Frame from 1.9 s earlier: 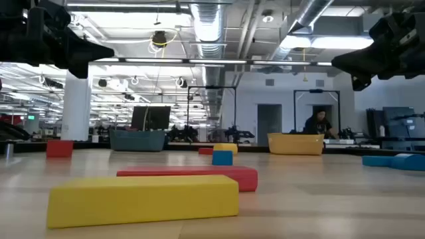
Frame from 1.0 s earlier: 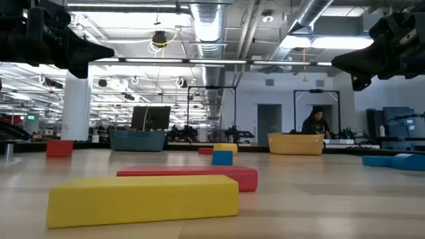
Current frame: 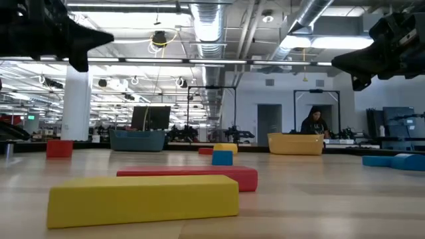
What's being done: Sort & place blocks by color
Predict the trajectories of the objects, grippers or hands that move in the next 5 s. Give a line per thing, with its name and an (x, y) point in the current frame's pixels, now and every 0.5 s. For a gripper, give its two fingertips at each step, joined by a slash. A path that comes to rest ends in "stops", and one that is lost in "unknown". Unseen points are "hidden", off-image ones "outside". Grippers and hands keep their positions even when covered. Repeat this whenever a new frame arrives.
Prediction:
blue flat rectangular block: (380, 161) (380, 161) (380, 161) (380, 161) (380, 161) (380, 161) (380, 161) (380, 161) (346, 145) (314, 125) (300, 129)
robot's left gripper: (114, 39)/(114, 39) (112, 36)/(112, 36) (126, 44)/(126, 44) (120, 49)/(120, 49) (132, 39)/(132, 39) (149, 31)/(149, 31) (157, 42)/(160, 38) (154, 50)/(159, 43) (150, 56)/(156, 50) (149, 60)/(155, 53) (146, 66)/(153, 60)
robot's right gripper: (333, 65)/(331, 69) (327, 38)/(326, 42) (310, 50)/(311, 55) (290, 18)/(292, 22) (288, 63)/(290, 65) (334, 107)/(336, 109) (379, 142)/(373, 142) (386, 169)/(378, 166) (340, 149)/(340, 150) (289, 109)/(291, 110) (290, 131)/(293, 130)

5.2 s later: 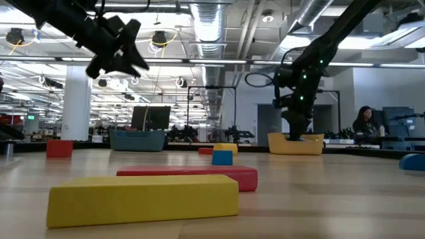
blue half-round block: (416, 162) (416, 162) (416, 162) (416, 162) (417, 161) (419, 159) (359, 134) (293, 94) (291, 113) hidden hidden
robot's left gripper: (140, 76)/(148, 71) (129, 88)/(138, 83) (129, 88)/(138, 83) (132, 88)/(140, 83) (133, 87)/(141, 83) (133, 87)/(141, 83) (145, 76)/(151, 69) (158, 46)/(163, 38) (156, 46)/(162, 39) (154, 49)/(160, 42) (159, 46)/(163, 39)
robot's right gripper: (292, 142)/(295, 141) (289, 135)/(297, 133) (308, 109)/(312, 116) (377, 121)/(371, 129) (414, 149)/(408, 151) outside/(424, 172) (369, 153)/(370, 155) (281, 93)/(284, 97) (287, 113)/(291, 115) (293, 145)/(300, 146) (272, 109)/(283, 114)

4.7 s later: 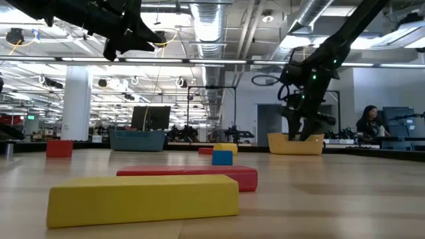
blue triangular block: (222, 157) (222, 157) (222, 157) (214, 157) (209, 157) (189, 158) (185, 158) (185, 158) stops
robot's left gripper: (154, 49)/(160, 42) (159, 45)/(163, 38) (162, 45)/(163, 37) (156, 60)/(156, 54) (149, 72)/(152, 68) (146, 77)/(148, 73) (139, 85)/(140, 80) (134, 89)/(131, 82) (129, 106)/(125, 99) (92, 120)/(89, 111) (112, 93)/(110, 81)
robot's right gripper: (289, 140)/(300, 142) (259, 98)/(269, 105) (234, 119)/(235, 125) (238, 149)/(218, 142) (230, 165)/(209, 158) (209, 161)/(191, 155) (200, 151)/(192, 152) (215, 147)/(221, 152) (191, 147)/(194, 149) (186, 120)/(192, 122) (163, 106)/(184, 113)

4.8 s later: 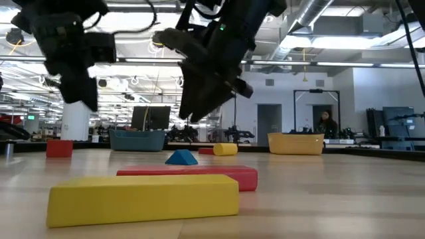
blue triangular block: (181, 158) (182, 158) (183, 157) (215, 141) (267, 113) hidden hidden hidden hidden hidden hidden
robot's left gripper: (98, 109)/(95, 99) (117, 87)/(116, 76) (123, 89)/(122, 81) (139, 85)/(141, 78) (149, 67)/(151, 60) (135, 83)/(138, 75) (134, 84)/(140, 76) (148, 61)/(153, 50) (158, 57)/(163, 45) (186, 35)/(190, 19) outside
robot's right gripper: (180, 115)/(193, 120) (156, 131)/(182, 134) (165, 162)/(183, 160) (193, 131)/(198, 133) (262, 117)/(267, 116) (277, 140)/(284, 140) (273, 126)/(288, 124) (272, 115)/(286, 120) (295, 107)/(309, 117) (311, 93)/(320, 108) (318, 21)/(309, 61)

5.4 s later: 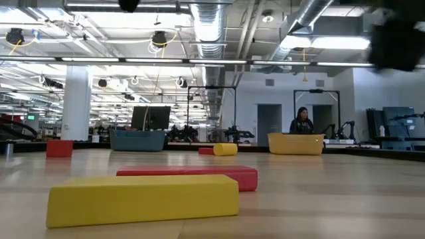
yellow cube block: hidden hidden hidden hidden (293, 23) hidden hidden hidden (166, 59) (154, 90) (142, 121)
robot's left gripper: outside outside outside outside outside outside outside (197, 0)/outside (166, 72)/(173, 71) (152, 115)/(158, 115) (141, 138)/(148, 139)
robot's right gripper: (378, 27)/(365, 74) outside outside outside outside outside outside outside (242, 4)/(247, 28) (222, 81)/(233, 93) (217, 117)/(229, 125)

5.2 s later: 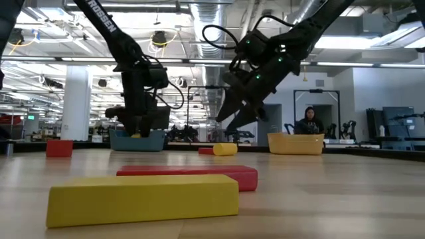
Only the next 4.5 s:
yellow cylinder block: (225, 149) (225, 149) (226, 149) (227, 149) (229, 149) (229, 119) (228, 81) (227, 51) stops
robot's left gripper: (134, 139)/(145, 140) (140, 127)/(154, 127) (141, 123)/(154, 122) (144, 123)/(156, 122) (145, 122)/(156, 121) (159, 107)/(170, 104) (203, 78)/(207, 65) (222, 55)/(228, 43) (223, 53)/(226, 44) (221, 53)/(224, 44)
robot's right gripper: (216, 121)/(227, 130) (220, 129)/(230, 132) (220, 142)/(234, 143) (206, 145)/(225, 147) (223, 157)/(235, 157) (235, 149)/(238, 149) (224, 75)/(227, 77) (222, 51)/(225, 54) stops

